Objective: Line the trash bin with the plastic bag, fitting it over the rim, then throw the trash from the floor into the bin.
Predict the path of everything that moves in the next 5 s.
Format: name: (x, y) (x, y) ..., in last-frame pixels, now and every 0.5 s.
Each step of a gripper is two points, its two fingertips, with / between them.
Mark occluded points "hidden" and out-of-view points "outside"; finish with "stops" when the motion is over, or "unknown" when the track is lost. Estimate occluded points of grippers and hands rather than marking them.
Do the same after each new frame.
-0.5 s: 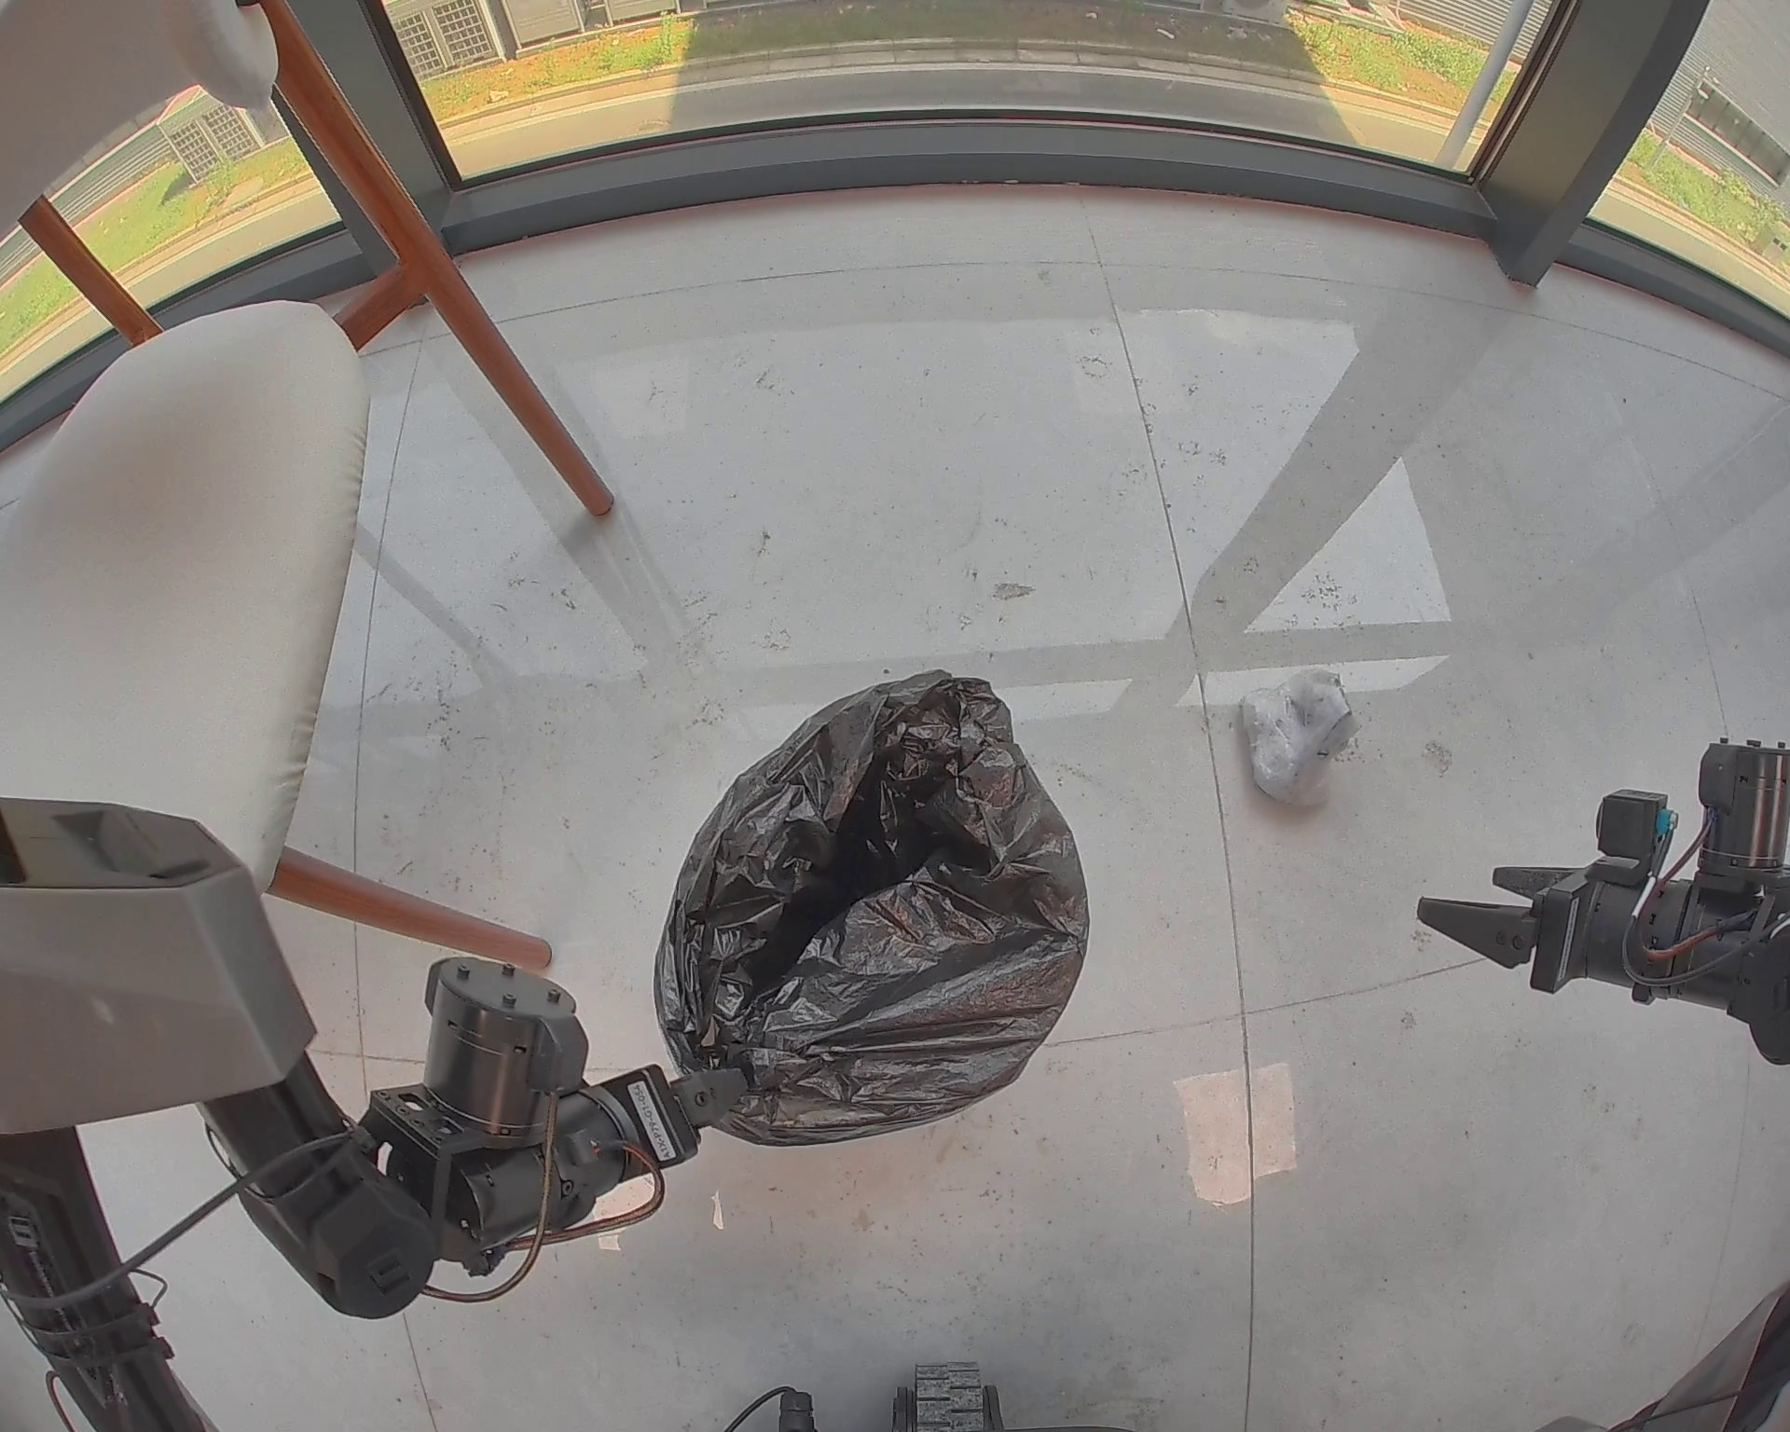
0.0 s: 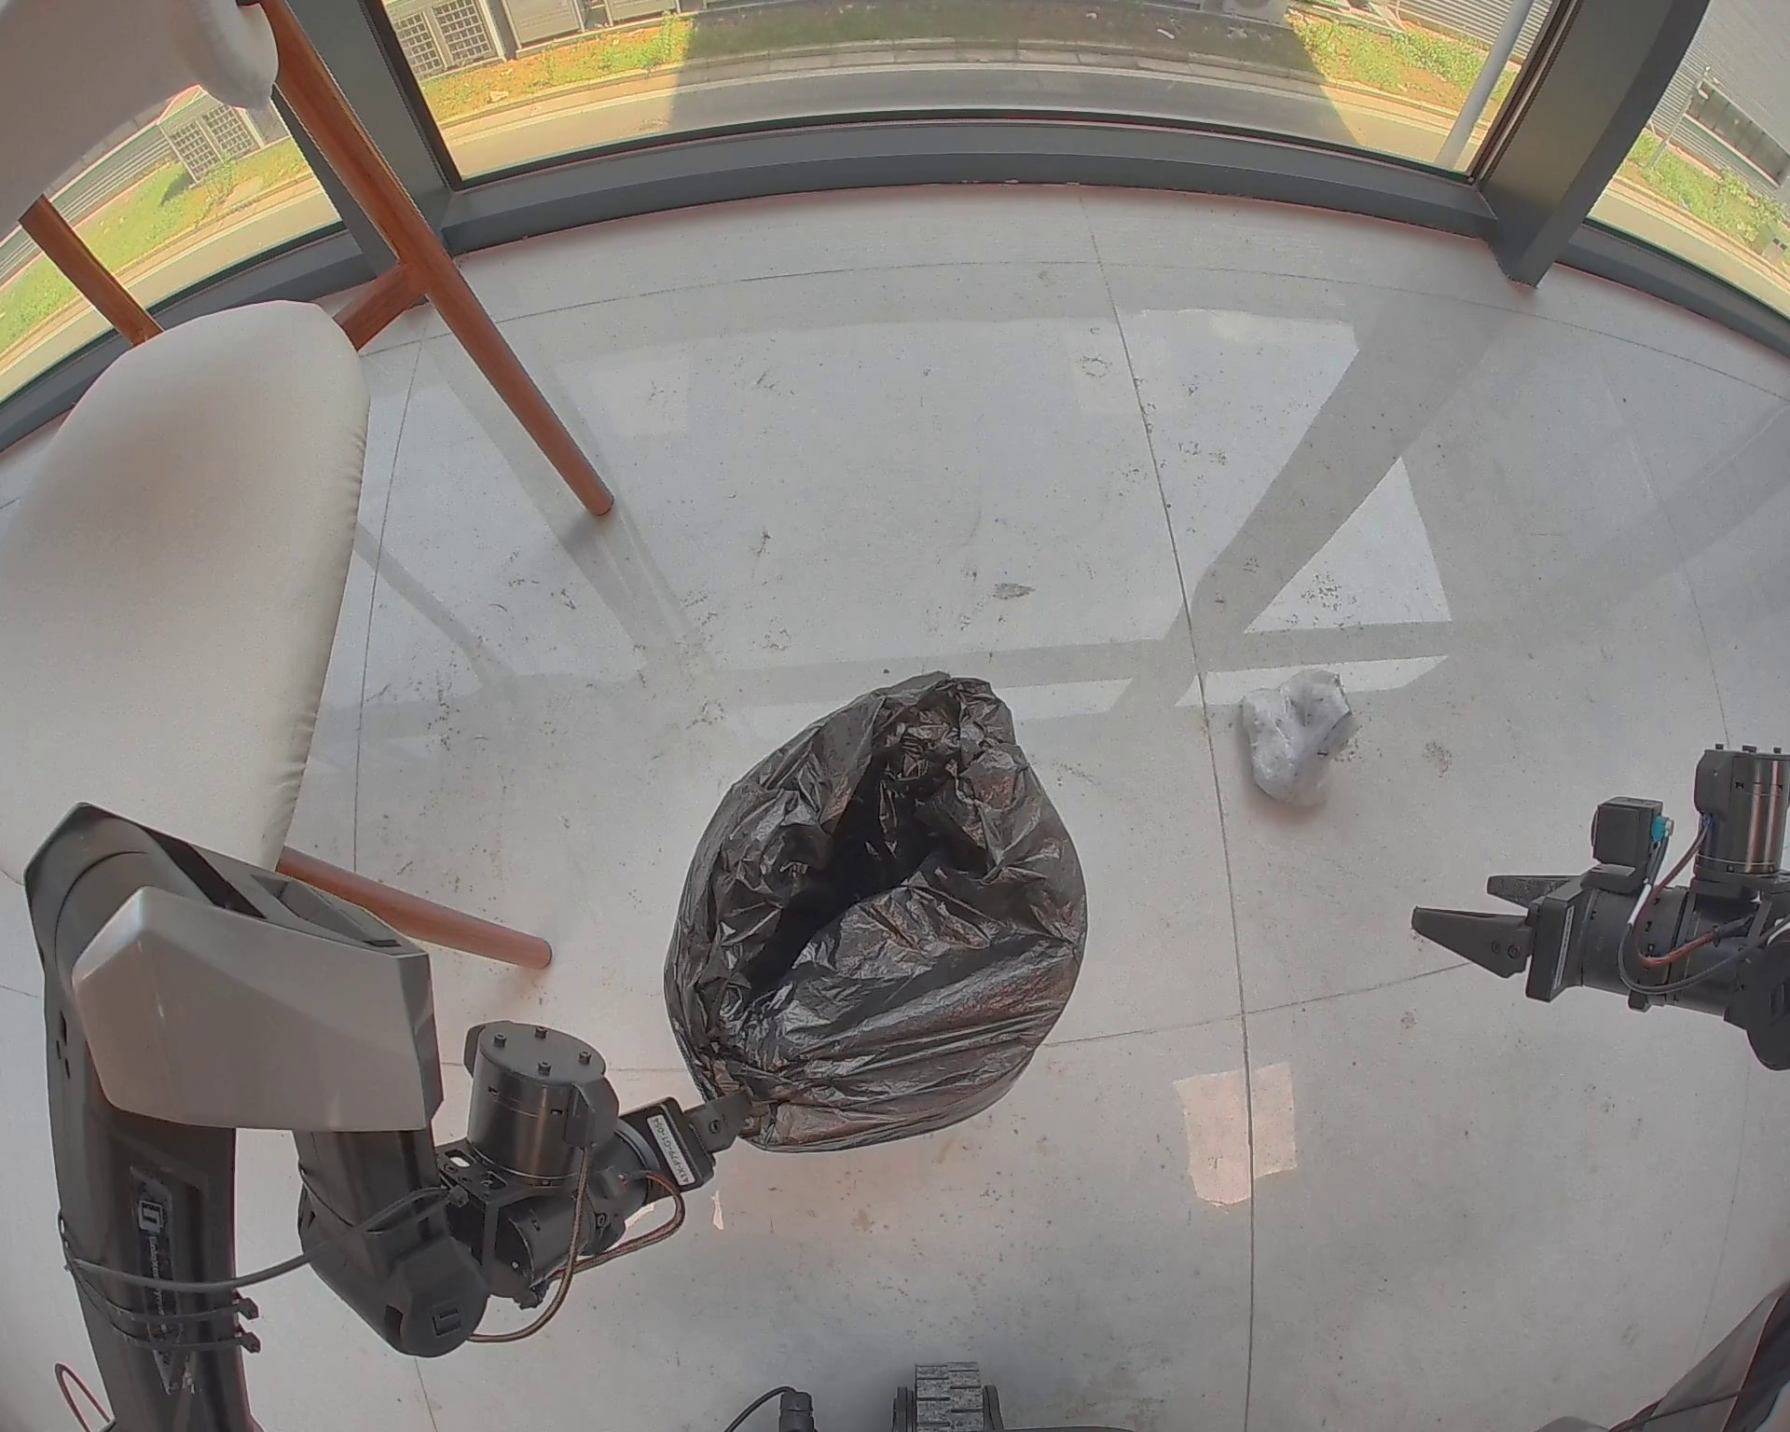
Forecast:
black plastic bag: (878, 917) (880, 920) (881, 923) (836, 931) (733, 954) (732, 996) (731, 1038) (730, 1071) stops
crumpled white trash: (1295, 736) (1295, 736) (1295, 736) (1267, 738) (1203, 752) (1203, 787) (1203, 822) (1203, 850) (1205, 847) (1184, 841) (1033, 878)
robot's left gripper: (614, 1141)/(731, 1100) (559, 1164)/(685, 1135) (545, 987)/(666, 928) (542, 836)/(682, 789) (454, 829)/(596, 784) (409, 751)/(545, 682) (412, 746)/(554, 674) (409, 764)/(552, 695) (396, 780)/(538, 714) (388, 779)/(528, 712) (377, 789)/(513, 731)
robot's right gripper: (1420, 924)/(1492, 894) (1424, 929)/(1495, 900) (1430, 891)/(1503, 864) (1450, 820)/(1523, 804) (1406, 832)/(1479, 814) (1325, 858)/(1411, 834) (1265, 858)/(1355, 835) (1214, 829)/(1305, 810) (1200, 841)/(1243, 832) (1237, 799)/(1245, 798) (1211, 769)/(1220, 770)

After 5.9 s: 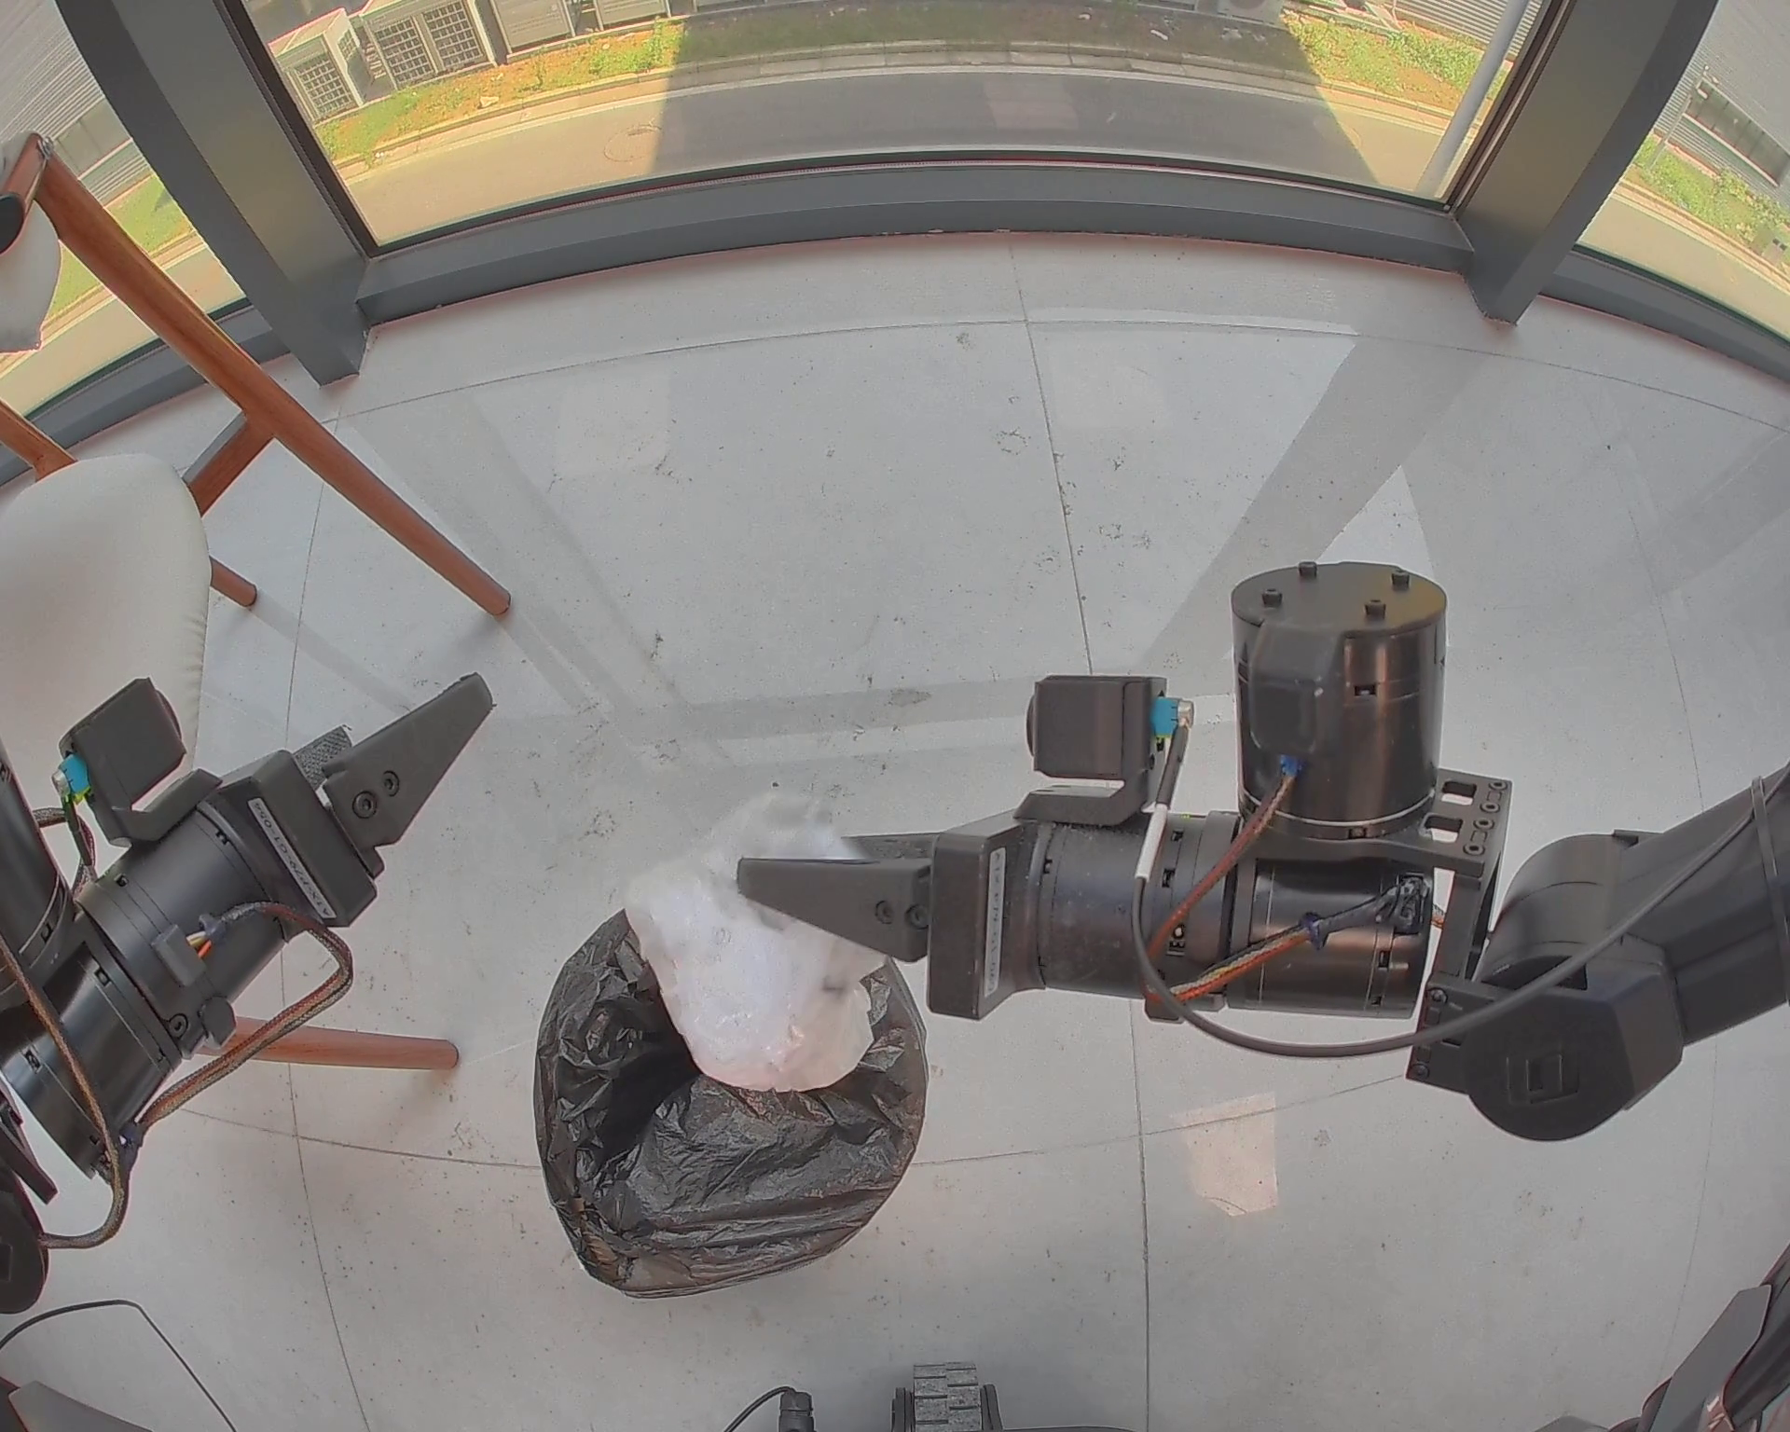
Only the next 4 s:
crumpled white trash: (761, 945) (742, 1000) (727, 1043) stops
robot's left gripper: (338, 744)/(470, 690) (319, 729)/(446, 670) (194, 748)/(291, 680) (104, 1006)/(188, 999) (88, 1184)/(189, 1234) (123, 1206)/(248, 1294) (140, 1221)/(270, 1316) (96, 1211)/(228, 1278) (89, 1210)/(219, 1275)
robot's right gripper: (747, 888)/(835, 864) (901, 810)/(1041, 807) (1500, 651)/(1570, 715) (1708, 906)/(1772, 911) (1657, 1183)/(1752, 1126) (1688, 1195)/(1782, 1132) stops

